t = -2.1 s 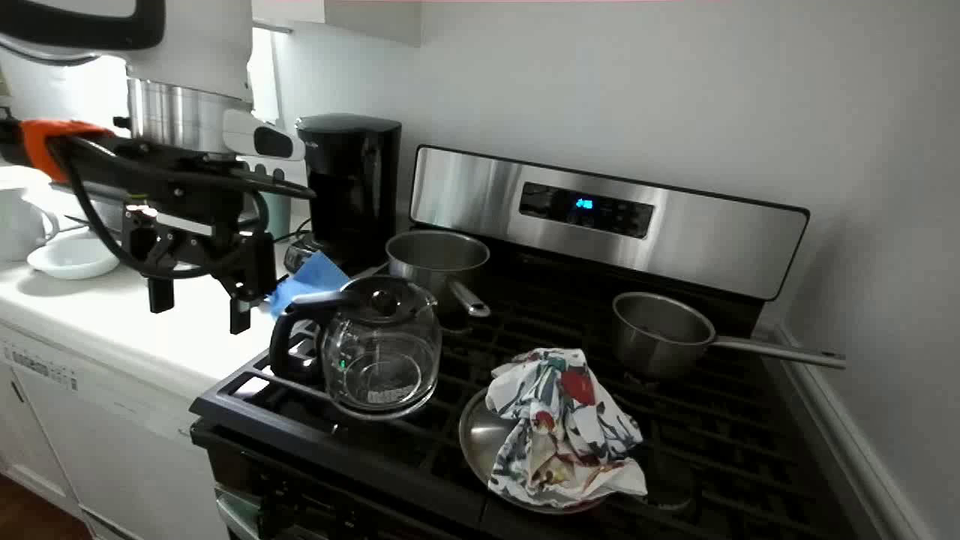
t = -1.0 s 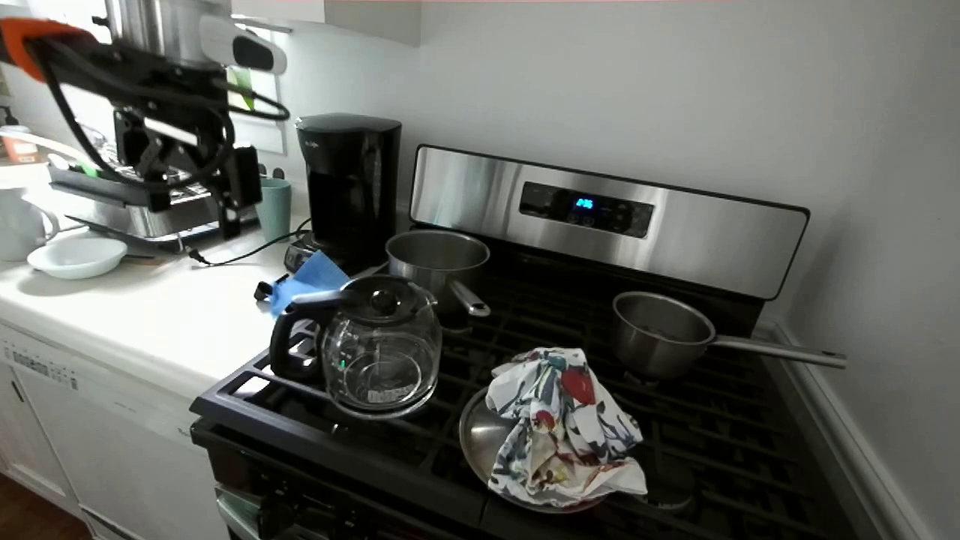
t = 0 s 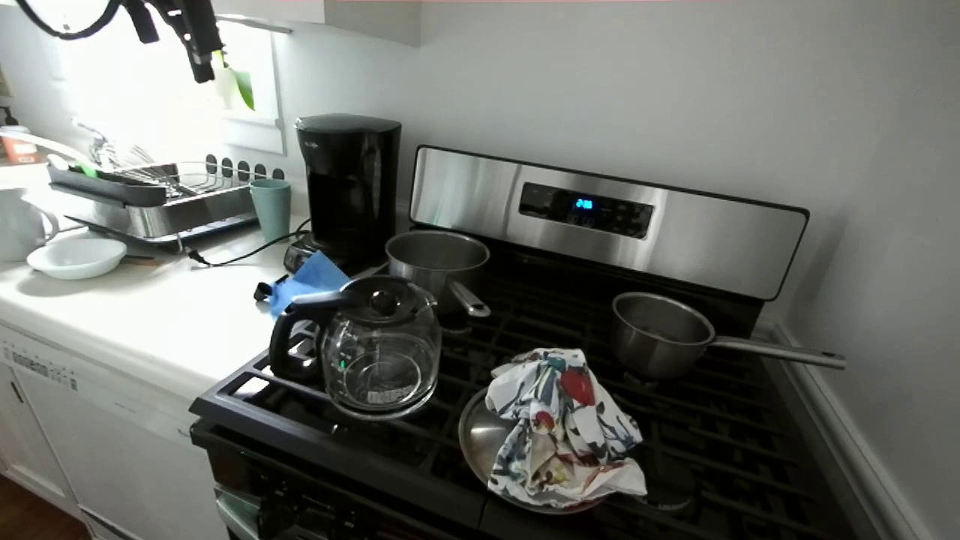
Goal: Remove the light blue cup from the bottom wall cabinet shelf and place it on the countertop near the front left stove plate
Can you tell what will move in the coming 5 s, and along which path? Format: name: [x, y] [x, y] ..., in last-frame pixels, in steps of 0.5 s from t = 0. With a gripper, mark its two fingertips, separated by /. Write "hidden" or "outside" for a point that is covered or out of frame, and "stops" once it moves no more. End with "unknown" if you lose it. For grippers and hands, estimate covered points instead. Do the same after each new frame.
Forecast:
gripper: [205, 83]/[156, 48] [205, 65]/[154, 31] outside outside outside outside outside outside outside outside outside

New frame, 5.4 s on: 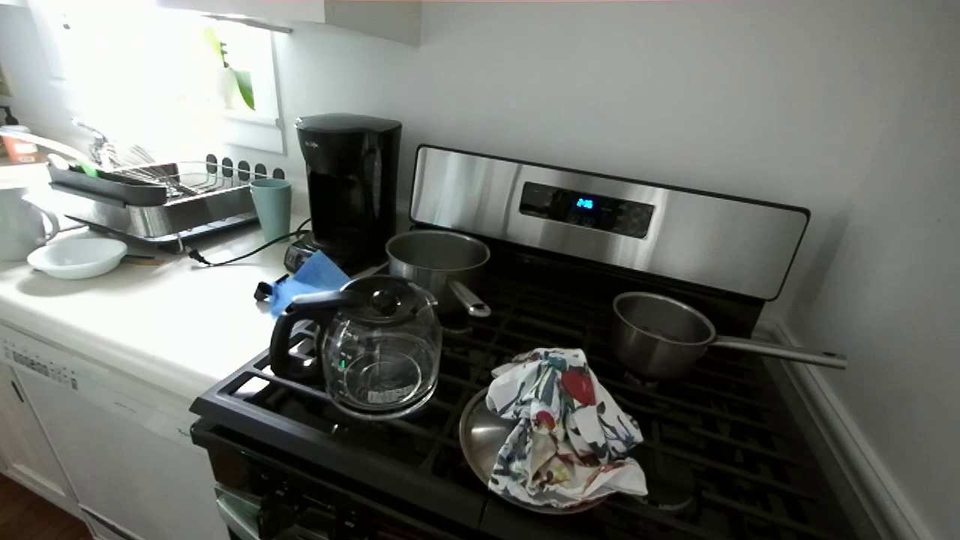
light blue cup: hidden hidden hidden hidden hidden hidden hidden hidden hidden [125, 57] [119, 88]
gripper: outside outside outside outside outside outside outside outside [154, 13]/[152, 11] [151, 76]/[149, 74] [148, 90]/[146, 88]

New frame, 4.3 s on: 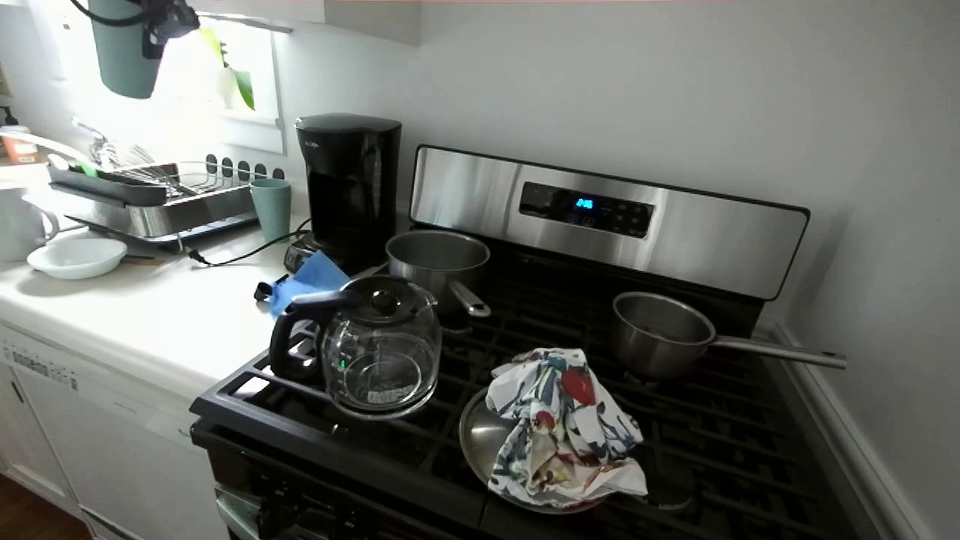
light blue cup: [127, 42] [122, 73] [115, 112] [127, 182] [164, 226] [186, 259] [189, 275] stops
gripper: [153, 61]/[151, 58] [150, 76]/[148, 74] [140, 132]/[137, 130] [141, 197]/[139, 196] [192, 235]/[190, 234] [207, 270]/[205, 269] [208, 285]/[207, 284] [215, 288]/[202, 280] [222, 281]/[193, 264] [213, 266]/[181, 248] [195, 209]/[160, 192]

